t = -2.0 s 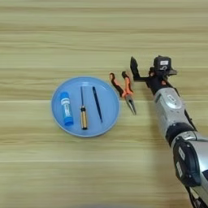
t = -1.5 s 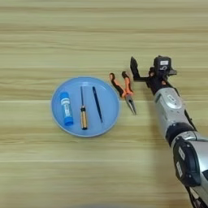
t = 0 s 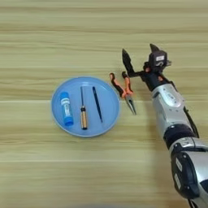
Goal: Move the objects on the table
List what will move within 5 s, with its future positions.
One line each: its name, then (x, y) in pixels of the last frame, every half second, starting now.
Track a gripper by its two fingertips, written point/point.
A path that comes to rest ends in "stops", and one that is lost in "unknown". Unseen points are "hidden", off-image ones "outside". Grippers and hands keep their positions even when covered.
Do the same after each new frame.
orange and black pliers: (124, 91) (124, 91) (124, 91) (124, 91) (124, 91) (124, 91) (124, 91) (124, 91) (125, 90) (126, 89) (131, 88)
black robot gripper: (123, 48)/(150, 44) (115, 69)/(139, 63) (116, 77)/(140, 71) (117, 81)/(140, 73) (117, 85)/(140, 75) (116, 87)/(139, 76) (116, 90)/(136, 78) (116, 92)/(134, 80) (115, 89)/(132, 81) (116, 88)/(131, 81) (121, 87)/(136, 80)

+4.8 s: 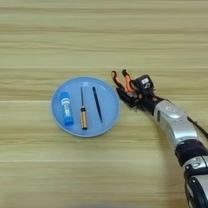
orange and black pliers: (126, 89) (138, 88) (149, 87) (154, 86) stops
blue glue stick: (67, 109) (67, 109) (67, 109) (67, 109) (67, 109) (67, 109) (67, 109) (67, 109) (67, 109) (67, 109) (68, 113)
black robot gripper: (116, 87)/(131, 80) (128, 86)/(143, 80) (139, 84)/(155, 79) (141, 81)/(162, 74) (134, 69)/(158, 60) (122, 66)/(144, 54) (111, 75)/(132, 61) (104, 86)/(123, 72) (100, 90)/(115, 79) (102, 91)/(112, 84) (104, 91)/(111, 86)

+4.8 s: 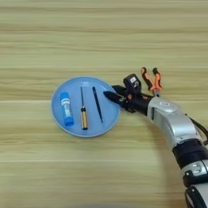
round blue plate: (86, 107) (88, 112) (95, 103) (102, 89) (107, 84) stops
blue glue stick: (67, 109) (71, 118) (77, 109) (85, 92) (89, 86) stops
wooden-handled screwdriver: (84, 111) (88, 117) (93, 108) (100, 94) (103, 89) stops
black tweezers: (98, 104) (100, 108) (106, 100) (113, 88) (117, 84) stops
black robot gripper: (103, 92)/(111, 86) (105, 90)/(110, 87) (113, 84)/(117, 82) (123, 74)/(128, 72) (128, 72)/(133, 70) (127, 72)/(136, 70) (120, 65)/(136, 59) (111, 56)/(135, 46) (93, 66)/(114, 53) (85, 76)/(106, 64) (81, 85)/(101, 72)

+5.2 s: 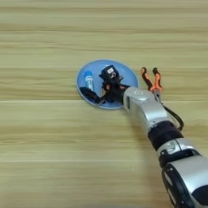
blue glue stick: (90, 85) (90, 84) (90, 83) (91, 79) (92, 72) (117, 68) (142, 64) (163, 63) (171, 74) (171, 78) (172, 79)
black robot gripper: (80, 88)/(99, 75) (80, 87)/(96, 77) (81, 85)/(93, 78) (85, 82)/(95, 76) (87, 75)/(96, 70) (111, 71)/(121, 67) (136, 67)/(146, 63) (157, 66)/(168, 63) (164, 76)/(175, 73) (164, 81)/(176, 78) (161, 78)/(176, 75)

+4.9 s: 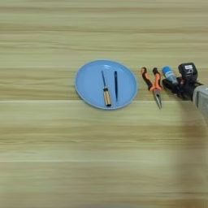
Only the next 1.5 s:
blue glue stick: (172, 79) (170, 80) (169, 81) (168, 81)
black robot gripper: (162, 80)/(176, 77) (154, 69)/(173, 64) (146, 58)/(169, 51) (141, 51)/(167, 44)

